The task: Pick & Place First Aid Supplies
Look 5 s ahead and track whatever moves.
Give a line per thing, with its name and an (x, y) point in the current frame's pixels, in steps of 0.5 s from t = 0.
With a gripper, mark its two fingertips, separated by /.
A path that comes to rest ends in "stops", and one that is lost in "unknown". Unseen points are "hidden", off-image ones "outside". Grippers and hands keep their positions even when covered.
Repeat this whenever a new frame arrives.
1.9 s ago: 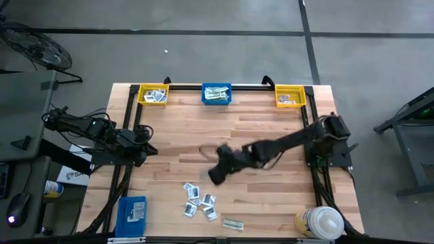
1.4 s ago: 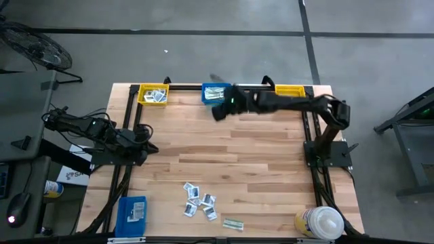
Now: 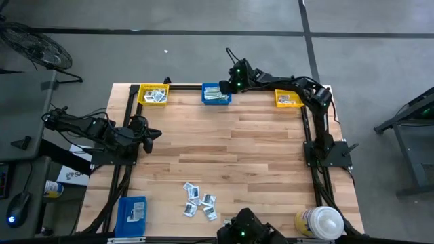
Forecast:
robot's left gripper: (161, 132)/(162, 133) (161, 132)/(162, 133) (161, 140)/(162, 142) (161, 144)/(161, 146) (161, 146)/(161, 148) stops
robot's right gripper: (220, 91)/(220, 91) (223, 86)/(228, 86) (239, 110)/(244, 108) (240, 153)/(247, 151) (242, 202)/(249, 201) (240, 224)/(247, 223) (240, 227)/(246, 227) (239, 228)/(245, 228) (242, 226)/(246, 226) (243, 223)/(243, 223) (234, 208)/(234, 208)

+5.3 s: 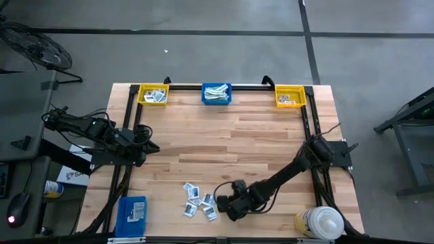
long wrapped bandage: hidden hidden (214, 155) (215, 107) (216, 93) (217, 91) (214, 94) stops
robot's left gripper: (160, 148)/(160, 150) (160, 148)/(160, 150) (160, 148)/(160, 150) (161, 146)/(161, 148) (161, 138)/(162, 139) (161, 135)/(162, 136) (161, 134)/(162, 136) (162, 137)/(163, 139) (164, 145)/(165, 147) (183, 161)/(183, 163) (197, 176)/(197, 177)
robot's right gripper: (231, 199)/(231, 199) (227, 183)/(227, 183) (219, 156)/(219, 156) (219, 112)/(219, 112) (223, 93)/(223, 93) (222, 93)/(222, 93) (219, 95)/(223, 94) (220, 108)/(224, 104) (218, 160)/(222, 154) (218, 187)/(219, 187) (214, 201)/(214, 200)

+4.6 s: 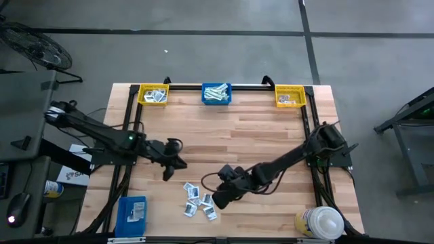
robot's left gripper: (186, 164)/(186, 166) (199, 178)/(199, 179) (201, 183)/(202, 184) (206, 184)/(207, 185) (204, 183)/(205, 184) (202, 187)/(203, 187) (201, 190)/(202, 191) (202, 191)/(204, 192) (202, 193)/(206, 196) stops
robot's right gripper: (218, 189)/(218, 189) (212, 203)/(212, 203) (213, 208)/(213, 208) (213, 208)/(213, 208) (213, 205)/(213, 205) (212, 204)/(212, 204) (210, 201)/(210, 201) (210, 202)/(210, 202) (211, 204)/(211, 204) (211, 204)/(211, 204) (209, 201)/(209, 201)

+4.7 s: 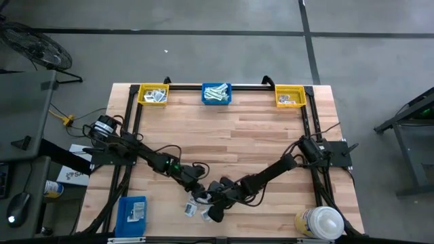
square white wipe packet: (203, 199) (204, 197) (205, 195) (186, 145) (167, 102) (164, 95) (162, 93) (161, 92) (159, 91) stops
robot's left gripper: (204, 195)/(208, 199) (203, 196)/(204, 196) (206, 193)/(206, 193) (189, 146)/(189, 146) (168, 104)/(168, 104) (161, 94)/(161, 94) (157, 93)/(157, 93) (156, 95)/(160, 94) (155, 91)/(160, 90) (155, 88)/(160, 86) (156, 86)/(161, 84)
robot's right gripper: (209, 201)/(209, 201) (209, 201)/(209, 201) (209, 200)/(209, 200) (215, 170)/(215, 170) (214, 152)/(214, 152) (214, 146)/(214, 146) (215, 146)/(215, 146) (215, 147)/(215, 147) (216, 155)/(216, 155) stops

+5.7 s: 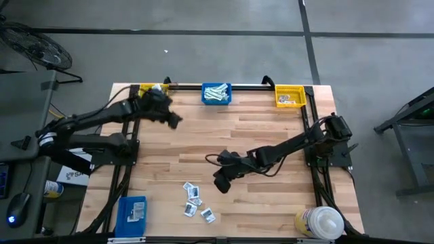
square white wipe packet: (208, 216) (208, 216) (208, 216) (208, 216) hidden hidden hidden (219, 200) (219, 200) hidden hidden
robot's left gripper: (179, 114)/(182, 116) (178, 142)/(181, 146) (178, 156)/(180, 160) stops
robot's right gripper: (214, 175)/(214, 175) (212, 185)/(213, 184) (217, 208)/(216, 203) (207, 221)/(206, 216) (214, 217)/(213, 211) (216, 214)/(216, 211) (217, 210)/(217, 210) (220, 203)/(220, 201) (227, 208)/(224, 199) (224, 208)/(221, 199) (225, 202)/(224, 199)

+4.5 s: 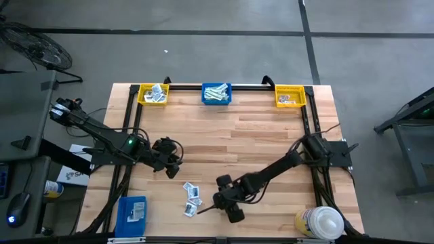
square white wipe packet: hidden hidden (214, 180) (210, 169) (205, 156) (201, 151) (194, 143) (181, 125) (168, 107) (159, 96) (157, 95)
robot's left gripper: (180, 158)/(182, 162) (179, 158)/(182, 162) (185, 160)/(188, 164) (197, 154)/(199, 156) (199, 147)/(201, 148) (198, 147)/(201, 147) (200, 148)/(200, 149) (193, 131)/(194, 131) (168, 102)/(168, 102) (147, 88)/(147, 88) (142, 89)/(145, 88)
robot's right gripper: (224, 208)/(221, 199) (224, 202)/(224, 200) (219, 189)/(219, 189) (211, 165)/(211, 165) (206, 156)/(206, 156) (202, 152)/(202, 152) (203, 154)/(204, 152) (215, 151)/(219, 143) (218, 144)/(223, 136) (218, 138)/(223, 131) (218, 138)/(223, 130)

